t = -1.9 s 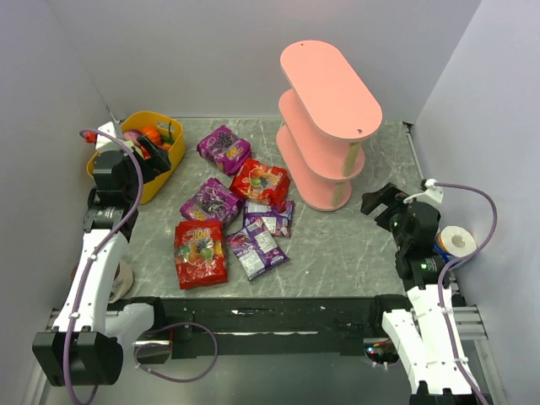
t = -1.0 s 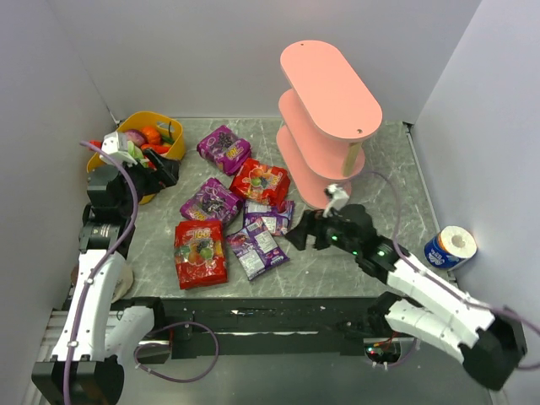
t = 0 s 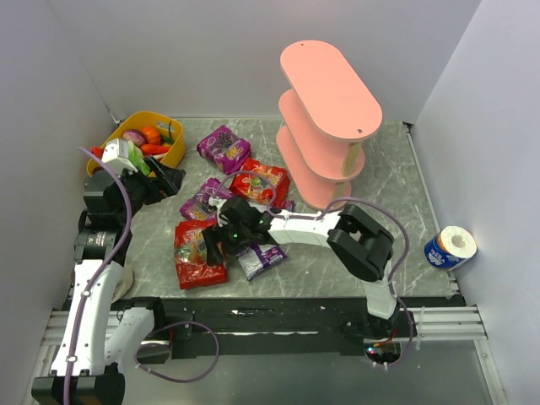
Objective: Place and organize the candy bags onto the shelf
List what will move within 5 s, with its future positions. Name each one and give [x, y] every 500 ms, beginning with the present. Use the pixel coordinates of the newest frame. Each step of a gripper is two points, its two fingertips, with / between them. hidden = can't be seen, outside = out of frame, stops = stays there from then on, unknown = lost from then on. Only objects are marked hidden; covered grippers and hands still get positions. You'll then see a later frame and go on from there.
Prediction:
red candy bag: [200, 254] [203, 252] [218, 228] [256, 154] [336, 107] [327, 77] [322, 58] stops
robot's left gripper: [159, 178]/[183, 170] [158, 176]/[182, 168] [157, 175]/[181, 167] [147, 170]/[172, 160] [155, 167]/[179, 156] [161, 170]/[184, 158] [165, 171]/[187, 158] stops
robot's right gripper: [209, 263]/[227, 251] [212, 256]/[212, 256] [220, 239]/[220, 239] [257, 159]/[257, 159] [339, 109]/[339, 109] [328, 77]/[328, 77] [323, 58]/[328, 65] [317, 54]/[327, 71] [322, 60]/[335, 79] [330, 36]/[339, 47] [317, 46]/[326, 57]

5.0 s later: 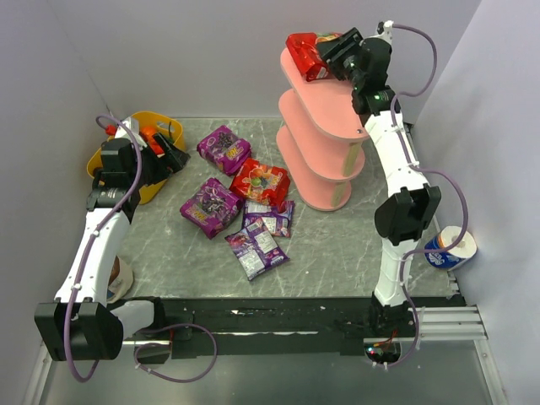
red candy bag: [261, 183] [261, 183] [261, 183] [261, 183] [261, 183] [261, 183] [261, 183] [261, 183] [262, 182] [261, 187] [246, 196]
robot's left gripper: [166, 167]/[188, 155] [165, 166]/[187, 154] [166, 167]/[188, 155] [166, 169]/[188, 157] [165, 168]/[187, 156] [165, 170]/[187, 158] [166, 173]/[188, 162] [167, 174]/[189, 163] [168, 175]/[189, 163] stops
robot's right gripper: [317, 46]/[325, 56] [315, 46]/[324, 55] [301, 46]/[310, 53] [297, 53]/[307, 60] [292, 51]/[316, 54] [238, 141]/[262, 127] [237, 193]/[255, 180] [249, 201]/[262, 187] [250, 202]/[261, 187] [258, 184]/[258, 184] [250, 188]/[250, 188]

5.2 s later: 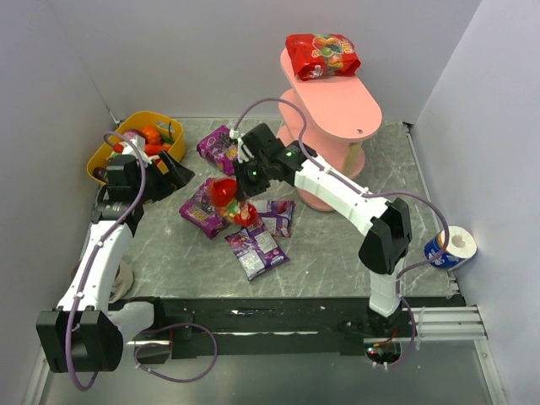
red candy bag: [233, 202] [230, 231] [240, 224] [250, 227] [253, 227] [254, 226] [255, 226] [256, 224] [253, 190] [263, 152] [306, 120]
robot's left gripper: [172, 185]/[192, 173] [175, 198]/[195, 186] [182, 219]/[201, 206] [203, 226]/[222, 214] [217, 222]/[233, 214] [223, 226]/[234, 220] [223, 226]/[234, 221] [220, 214]/[233, 208] [191, 182]/[211, 172] [172, 177]/[195, 165] [172, 178]/[195, 165]
robot's right gripper: [238, 199]/[238, 199] [233, 224]/[237, 223] [244, 207]/[260, 205] [245, 210]/[265, 204] [249, 218]/[269, 211] [254, 217]/[273, 211] [254, 216]/[265, 215] [259, 213]/[259, 213] [256, 191]/[256, 191] [265, 128]/[265, 128] [323, 109]/[323, 109]

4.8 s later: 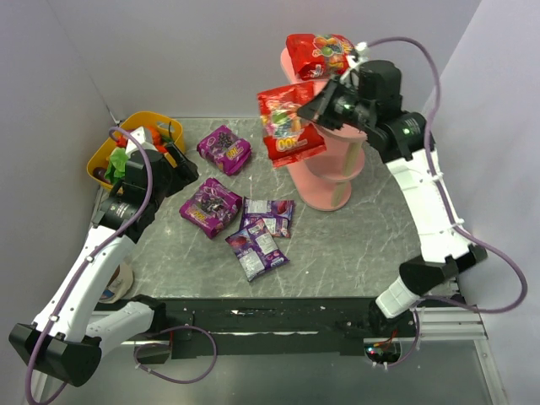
red candy bag: [291, 124] [328, 113] [347, 102] [348, 101] [348, 102] [342, 96] [339, 92] [339, 91] [341, 91] stops
robot's right gripper: [299, 111]/[299, 111] [353, 102]/[353, 102] [362, 97]/[365, 108] [361, 99]/[368, 114] [353, 112]/[355, 115] [346, 107]/[346, 107] [342, 97]/[345, 105] [347, 93]/[354, 107] [352, 97]/[352, 97] [352, 95]/[360, 110] [330, 98]/[354, 112]

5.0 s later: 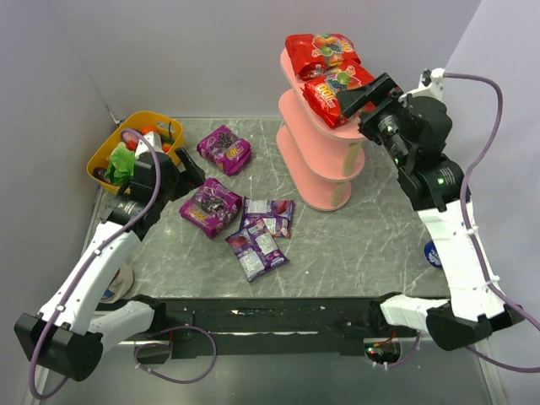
purple candy bag: [211, 208] [211, 208] [211, 208] [213, 206] [214, 203] [212, 199] [219, 178] [250, 137] [293, 126] [303, 117] [300, 110]
robot's left gripper: [176, 185]/[202, 172] [181, 206]/[204, 190] [192, 229]/[209, 208] [193, 224]/[201, 207] [201, 209]/[201, 208] [200, 199]/[201, 198] [205, 177]/[206, 176] [237, 133]/[237, 132] [282, 121]/[282, 120] [295, 110]/[295, 109] [288, 107]/[289, 106]
robot's right gripper: [338, 94]/[361, 112] [245, 172]/[270, 156] [239, 205]/[259, 190] [240, 199]/[261, 185] [250, 176]/[273, 163] [267, 162]/[290, 150] [285, 158]/[307, 142] [305, 158]/[329, 140] [327, 148]/[355, 133] [331, 150]/[361, 139] [337, 151]/[368, 145]

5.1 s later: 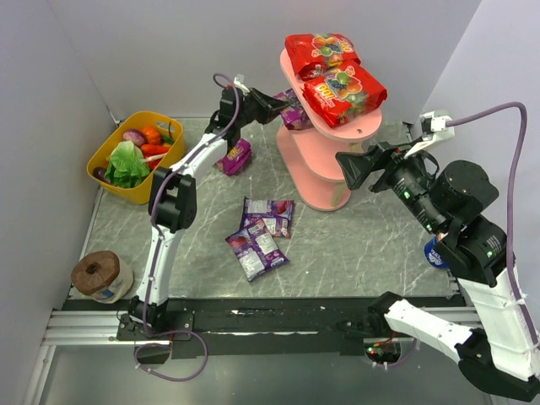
robot's left gripper: [287, 105]/[287, 104] [288, 101]/[288, 100] [287, 103]/[289, 100] [282, 105]/[288, 95] [281, 105]/[282, 104] [284, 100]/[284, 100] [280, 105]/[283, 101] [264, 106]/[277, 95] [220, 138]/[240, 123] [222, 174]/[239, 157] [232, 176]/[241, 162]
robot's right gripper: [337, 151]/[368, 145] [338, 150]/[369, 146] [335, 151]/[366, 148] [335, 152]/[366, 150] [338, 154]/[369, 152] [338, 154]/[369, 152] [338, 154]/[369, 152] [337, 154]/[368, 152] [338, 157]/[370, 157] stops

